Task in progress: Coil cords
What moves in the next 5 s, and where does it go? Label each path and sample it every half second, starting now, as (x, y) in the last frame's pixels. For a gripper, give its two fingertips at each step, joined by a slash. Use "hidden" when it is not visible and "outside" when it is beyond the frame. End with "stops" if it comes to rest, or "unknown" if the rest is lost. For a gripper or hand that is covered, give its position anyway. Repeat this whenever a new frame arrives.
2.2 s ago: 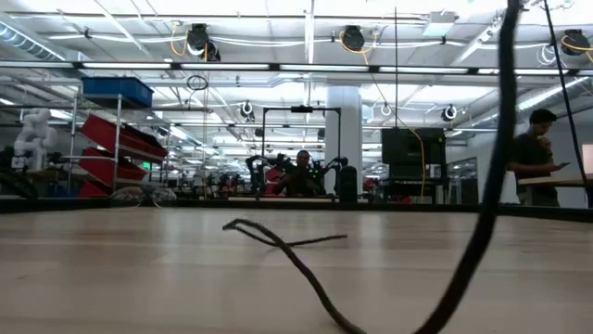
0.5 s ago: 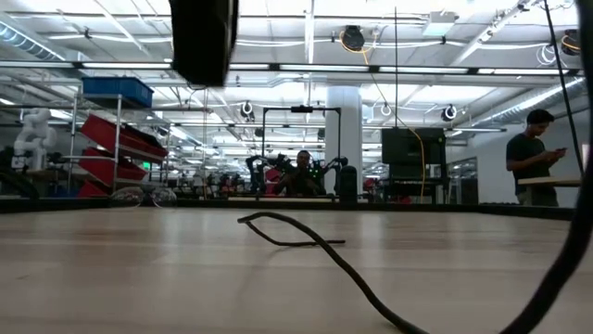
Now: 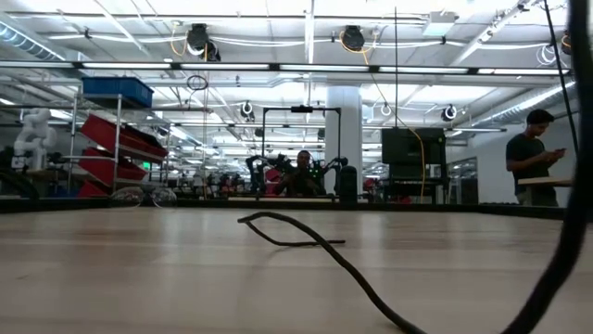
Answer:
black cord: (445, 288) (445, 288) (445, 288) (448, 280) (463, 241) (371, 102) (252, 130) (254, 114) (256, 97) (376, 84) (362, 128)

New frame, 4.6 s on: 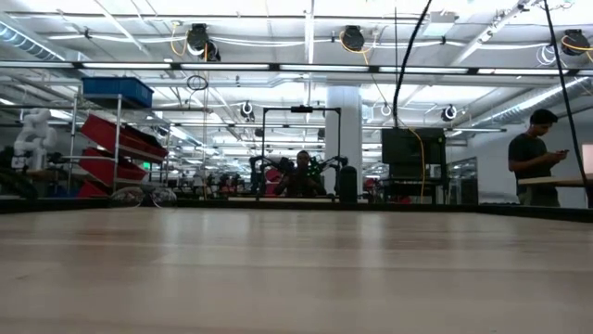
black cord: (400, 82) (352, 139) (365, 129) (377, 118) (455, 140) (561, 236) (589, 266) (581, 270) (568, 272) (563, 271) (563, 271)
left gripper: outside outside outside outside outside outside (176, 20)/(198, 10) (174, 17)/(195, 7) (172, 13)/(190, 3) (169, 10)/(186, 1) (173, 12)/(191, 4)
right gripper: outside outside outside outside outside outside (398, 8)/(413, 7) (400, 13)/(417, 13) (403, 20)/(421, 20) (405, 20)/(423, 19) (407, 23)/(426, 22)

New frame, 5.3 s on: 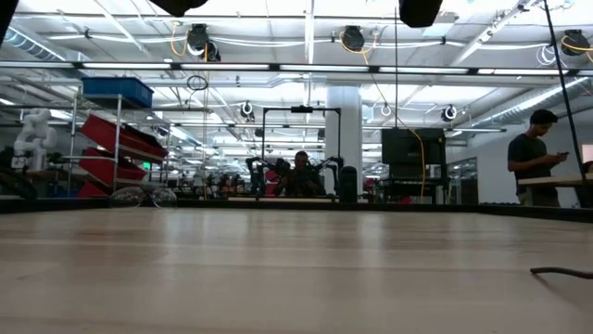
black cord: (563, 271) (574, 254) (449, 158) (189, 90) (138, 69) (145, 56) (200, 60) (266, 69) (333, 77) (444, 75) (436, 78)
right gripper: (410, 26)/(428, 26) (384, 31)/(398, 33) outside outside outside outside outside outside outside outside outside

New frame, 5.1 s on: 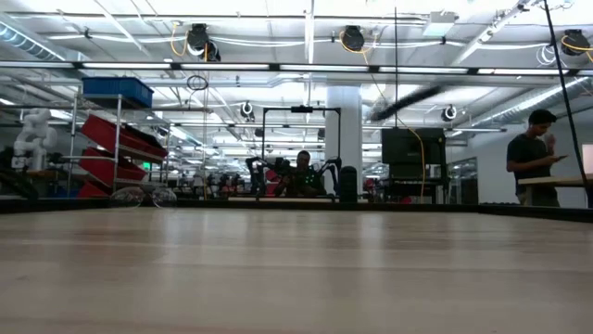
black cord: (428, 79) (468, 125) (483, 94) (499, 63) hidden hidden hidden hidden hidden hidden hidden

